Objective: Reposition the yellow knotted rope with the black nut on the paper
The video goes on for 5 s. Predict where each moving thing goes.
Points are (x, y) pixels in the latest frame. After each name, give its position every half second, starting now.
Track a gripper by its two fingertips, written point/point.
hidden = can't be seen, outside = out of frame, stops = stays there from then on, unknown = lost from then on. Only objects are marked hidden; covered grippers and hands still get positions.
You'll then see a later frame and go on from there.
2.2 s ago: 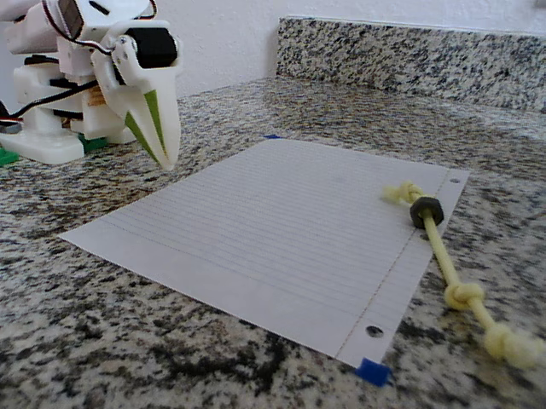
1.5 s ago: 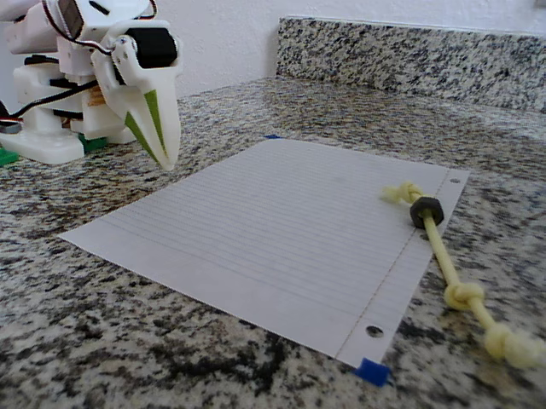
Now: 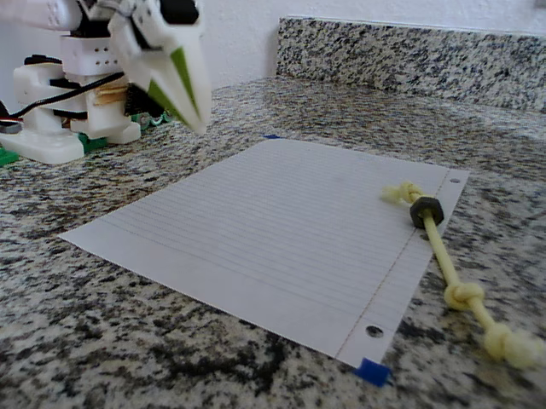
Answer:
yellow knotted rope with black nut: (454, 274) (454, 274) (454, 274) (454, 274) (454, 274) (453, 274) (451, 273) (449, 272) (446, 270) (443, 268) (444, 272)
white gripper with green markings: (198, 134)/(204, 131) (234, 124)/(247, 119) (285, 133)/(301, 127) (345, 155)/(361, 150) (388, 172)/(407, 164) (401, 181)/(423, 168) (406, 188)/(427, 175) (408, 195)/(429, 181) (402, 202)/(421, 188) (396, 209)/(412, 195) (398, 208)/(421, 193)

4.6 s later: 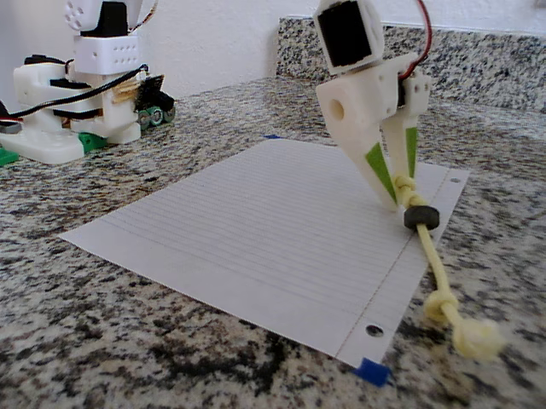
yellow knotted rope with black nut: (442, 268) (445, 273) (448, 278) (453, 278) (458, 278) (426, 232) (384, 171) (335, 102) (308, 145) (275, 162) (243, 183)
white gripper with green markings: (395, 210)/(410, 196) (399, 207)/(423, 193) (403, 205)/(432, 191) (405, 207)/(428, 194) (406, 209)/(423, 198) (390, 144)/(410, 138) outside outside (282, 62)/(295, 48) (219, 109)/(238, 101) (171, 138)/(195, 135)

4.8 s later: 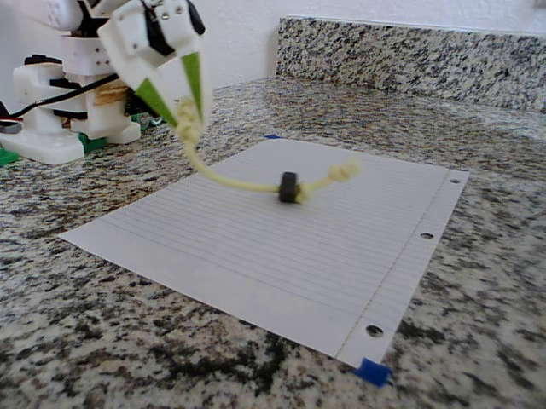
yellow knotted rope with black nut: (256, 173) (225, 198) (202, 216) (216, 206) (230, 195) (250, 184) (273, 174) (275, 175) (284, 198) (288, 211) (288, 211)
white gripper with green markings: (181, 136)/(204, 133) (156, 141)/(181, 139) (146, 141)/(172, 140) (195, 125)/(219, 120) (244, 110)/(265, 99) (283, 101)/(302, 85) (303, 96)/(322, 73) (317, 73)/(334, 36) (334, 44)/(343, 14) (323, 60)/(333, 36) (284, 120)/(305, 103)

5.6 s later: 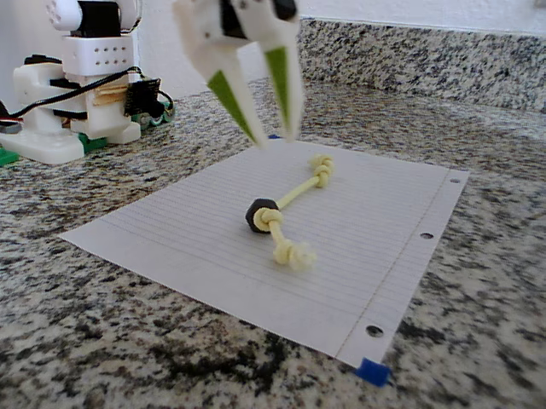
yellow knotted rope with black nut: (288, 211) (288, 211) (288, 211) (288, 211) (288, 211) (288, 211) (289, 211) (282, 212) (219, 192) (143, 167) (66, 141)
white gripper with green markings: (264, 148)/(290, 142) (260, 183)/(290, 175) (256, 217)/(289, 207) (256, 241)/(291, 230) (261, 248)/(296, 239) (267, 256)/(300, 248) (270, 261)/(303, 254) (270, 264)/(297, 255) outside outside outside

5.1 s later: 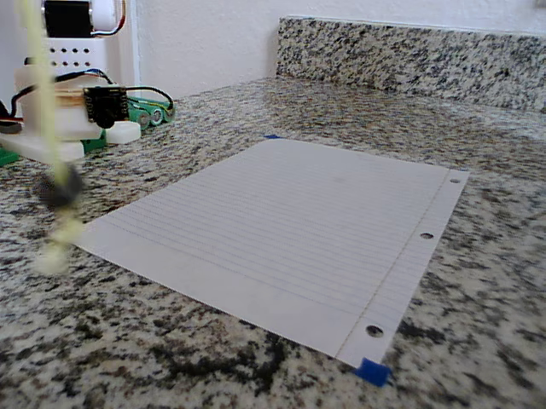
yellow knotted rope with black nut: (51, 136) (110, 140) (152, 148) (191, 157) (229, 166) (225, 182) (222, 191) stops
white gripper with green markings: outside outside outside outside (285, 97)/(296, 86) (290, 98)/(301, 90) (281, 104)/(297, 96) (249, 120)/(279, 108) (184, 157)/(198, 151) (178, 152)/(186, 148) (187, 135)/(195, 132)

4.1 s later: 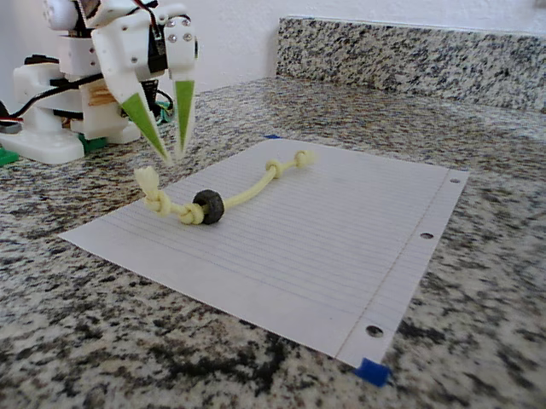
white gripper with green markings: (170, 165)/(179, 161) (180, 148)/(188, 145) (189, 131)/(197, 128) (197, 128)/(204, 126) (203, 146)/(209, 144) (206, 153)/(212, 150) (209, 152)/(215, 149) stops

